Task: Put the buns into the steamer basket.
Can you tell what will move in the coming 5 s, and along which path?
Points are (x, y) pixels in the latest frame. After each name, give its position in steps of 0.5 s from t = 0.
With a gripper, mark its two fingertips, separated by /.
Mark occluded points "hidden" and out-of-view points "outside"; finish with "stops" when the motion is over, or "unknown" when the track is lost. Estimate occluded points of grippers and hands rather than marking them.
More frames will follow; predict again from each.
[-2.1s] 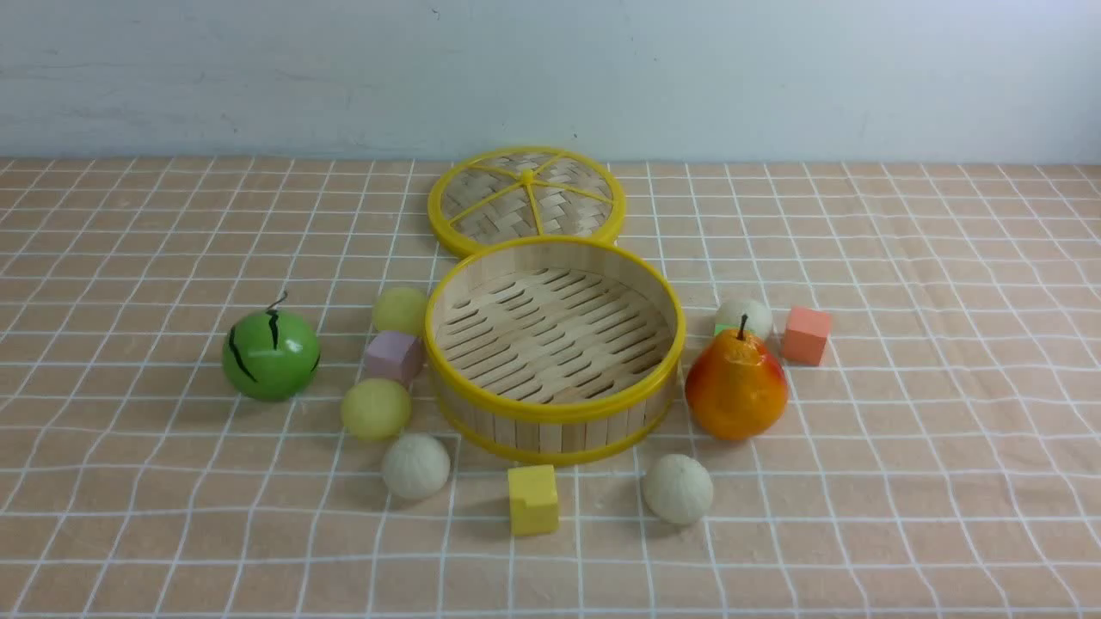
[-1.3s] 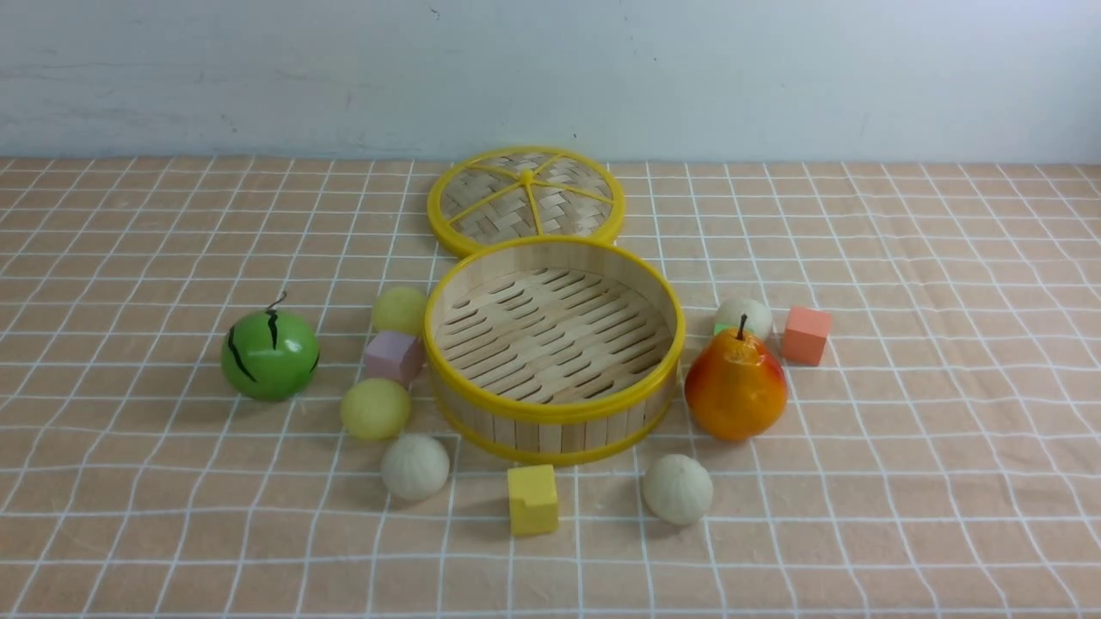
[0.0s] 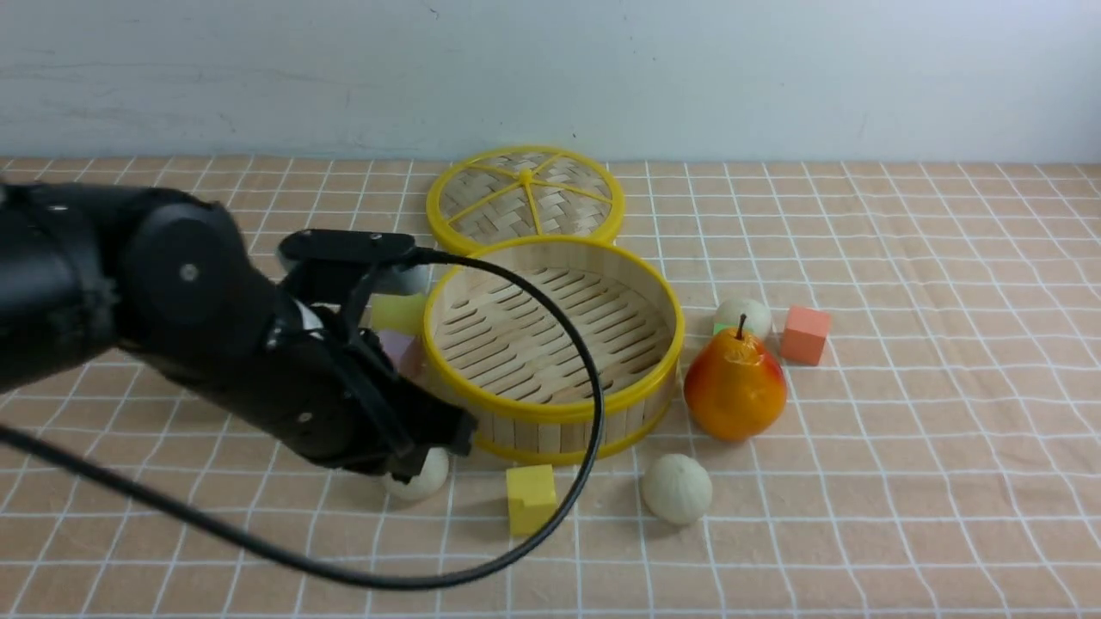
white bun: (415, 466) (415, 466) (415, 466) (414, 470) (413, 473) (450, 419) (499, 346) stops
yellow bun: hidden hidden hidden hidden hidden hidden (375, 409) (375, 409) (378, 398) (385, 370) (393, 342)
robot's left gripper: (418, 460)/(418, 460) (410, 431)/(450, 444) (403, 423)/(441, 432) (401, 418)/(441, 426) (411, 444)/(442, 451) (434, 392)/(435, 392) (511, 336)/(516, 338) (417, 271)/(477, 288) (369, 384)/(399, 392) (375, 378)/(403, 388) (379, 393)/(379, 393)

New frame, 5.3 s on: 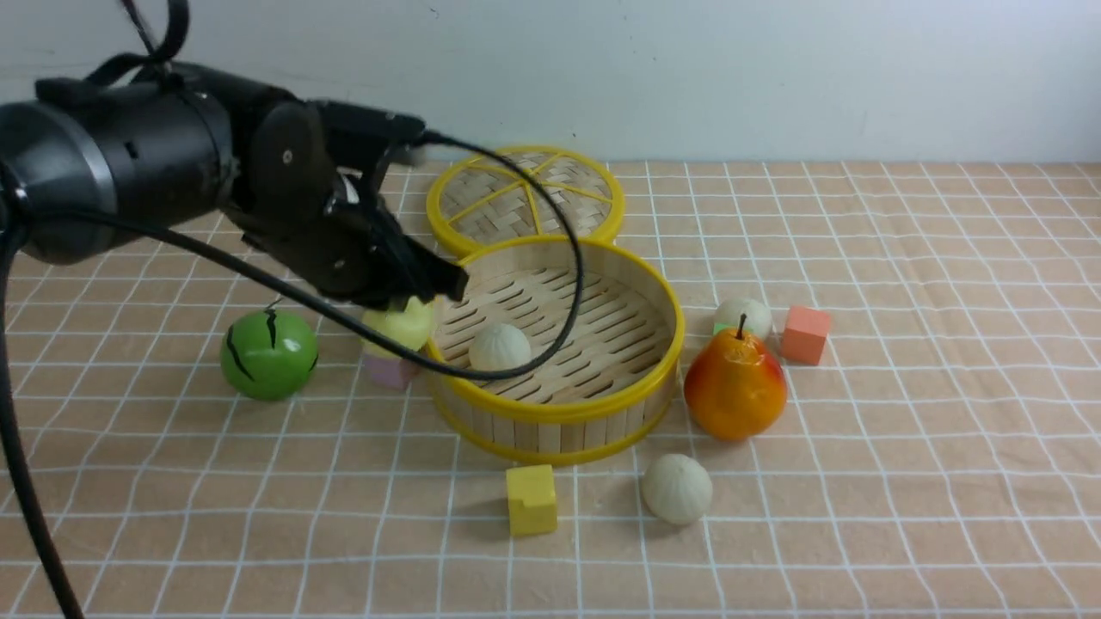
yellow bun: (397, 325) (499, 284) (509, 297) stops
yellow bun: (401, 313) (401, 313) (401, 313) (401, 313) (401, 313) (419, 308) (512, 283) (563, 278) (566, 291) stops
robot's left gripper: (410, 294)/(410, 294) (513, 260)/(514, 261) (464, 232)/(511, 247) (395, 263)/(426, 267) (399, 283)/(428, 290) (413, 289)/(413, 289) (516, 187)/(516, 187) (574, 251)/(584, 256) (566, 196)/(608, 211) (468, 146)/(468, 146) (186, 462)/(186, 462)

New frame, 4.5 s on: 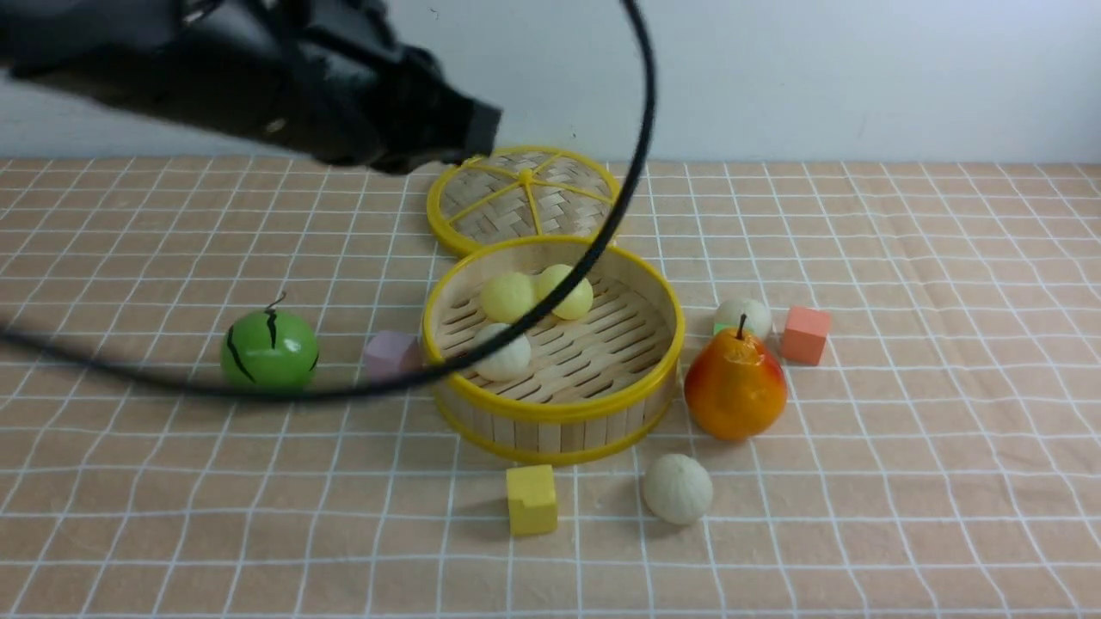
white bun: (678, 488) (678, 488) (678, 488) (678, 488) (678, 488) (678, 488) (678, 488) (682, 484) (691, 472) (618, 322) (610, 323)
robot's left gripper: (468, 146)/(468, 146) (186, 462)/(186, 462) (135, 553)/(135, 553) (151, 581)/(151, 581) stops
robot's right gripper: outside outside outside outside (752, 483)/(760, 481) (665, 469)/(701, 461) (659, 457)/(694, 450) (652, 467)/(682, 462) (680, 471)/(683, 471) (622, 296)/(625, 295) (600, 318)/(618, 313)

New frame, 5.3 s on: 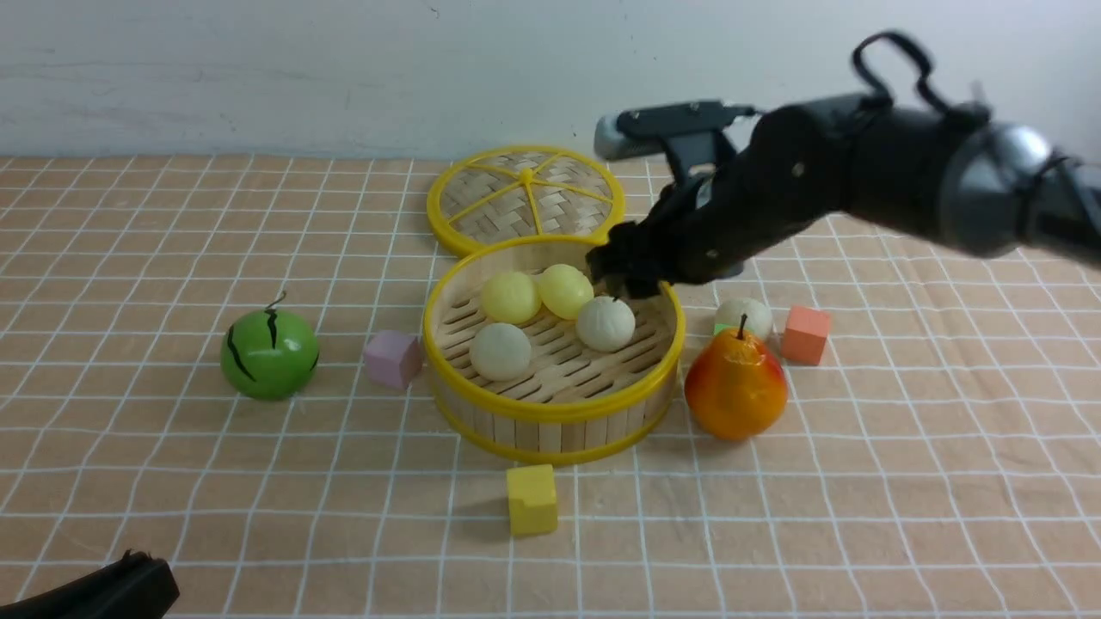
white bun: (743, 322) (743, 322) (743, 322) (719, 327) (659, 341) (599, 355) (560, 364) stops
robot's right gripper: (617, 281)/(668, 267) (758, 301)/(796, 298) (718, 304)/(749, 301) (742, 278)/(745, 277) (603, 286)/(607, 285) (551, 335)/(560, 331) (541, 307)/(600, 280) (822, 479)/(826, 478) (983, 540)/(984, 540) outside outside

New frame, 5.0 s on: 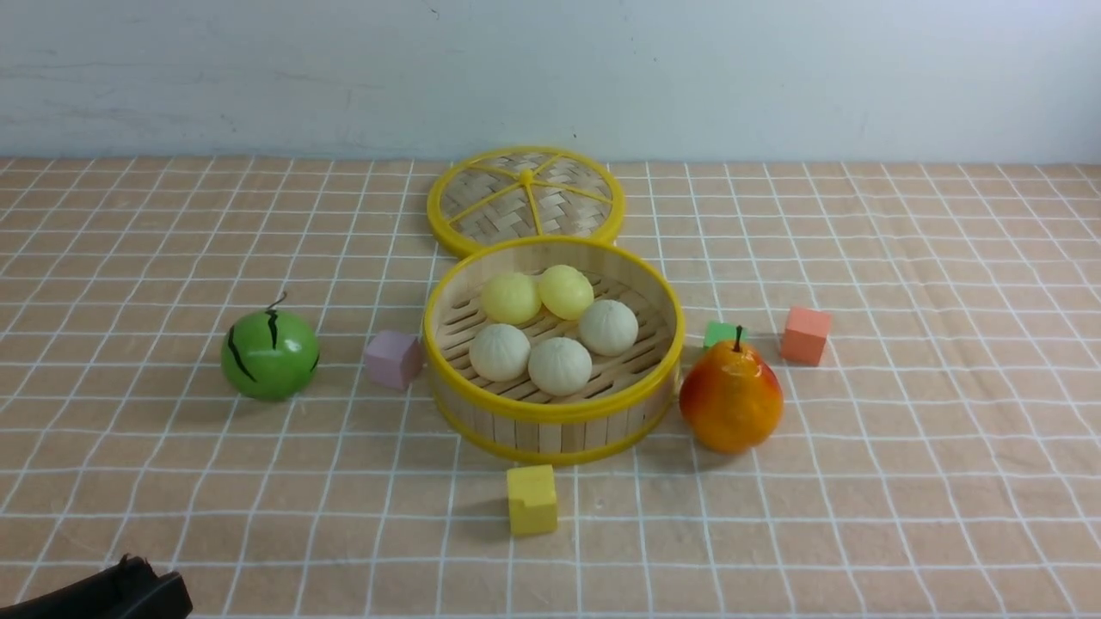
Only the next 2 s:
robot's left gripper: (141, 584)/(172, 599) (135, 573)/(167, 588) outside outside outside

